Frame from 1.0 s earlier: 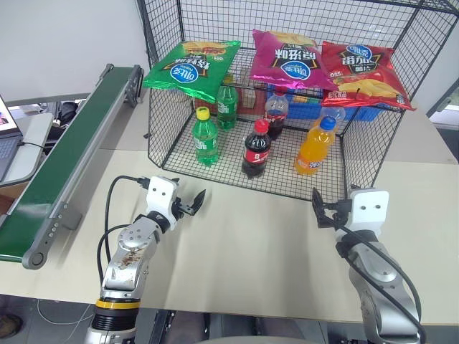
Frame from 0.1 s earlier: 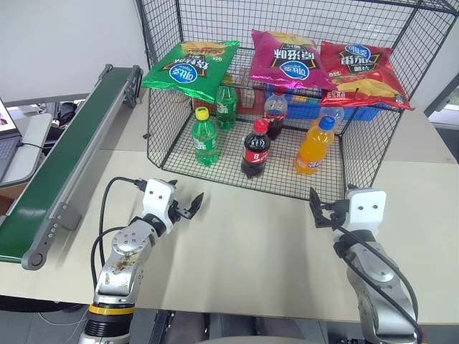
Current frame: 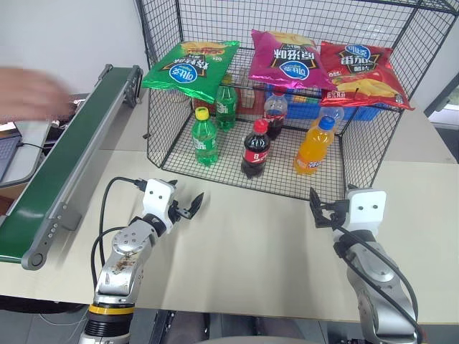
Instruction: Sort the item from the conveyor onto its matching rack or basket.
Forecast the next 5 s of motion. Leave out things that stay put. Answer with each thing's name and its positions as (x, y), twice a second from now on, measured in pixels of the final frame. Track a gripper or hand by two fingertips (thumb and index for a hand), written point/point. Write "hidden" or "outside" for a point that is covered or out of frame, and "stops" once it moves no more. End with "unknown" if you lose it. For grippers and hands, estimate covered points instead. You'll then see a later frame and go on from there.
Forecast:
green soda bottle with yellow cap: (205, 138) (199, 135) (112, 74) (93, 67) (80, 81) (62, 102) (42, 127) (22, 153) (78, 157) (178, 150) (212, 135)
left gripper: (177, 180)/(204, 192) (178, 180)/(204, 192) (176, 180)/(202, 192) (140, 168)/(171, 176) (81, 148)/(120, 151) (37, 147)/(78, 146) (19, 150)/(58, 147) (1, 153)/(38, 148) (65, 153)/(99, 155) (173, 147)/(197, 159) (201, 134)/(224, 143)
right gripper: (311, 187)/(349, 184) (312, 186)/(350, 184) (311, 185)/(349, 182) (292, 178)/(327, 168) (262, 168)/(291, 146) (238, 154)/(260, 119) (226, 147)/(246, 107) (214, 139)/(233, 96) (230, 159)/(251, 120) (247, 178)/(275, 152) (244, 163)/(278, 145)
human hand: (72, 100)/(74, 110) (172, 106)/(179, 110) (98, 50)/(107, 52) outside outside outside outside outside outside outside outside

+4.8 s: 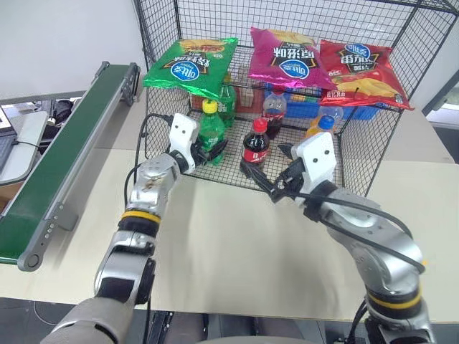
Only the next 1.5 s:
left gripper: (204, 132)/(227, 140) (196, 136)/(219, 147) (188, 141)/(210, 155) (174, 145)/(194, 165)
right gripper: (243, 163)/(278, 145) (246, 162)/(279, 143) (249, 161)/(281, 141) (261, 162)/(292, 142)

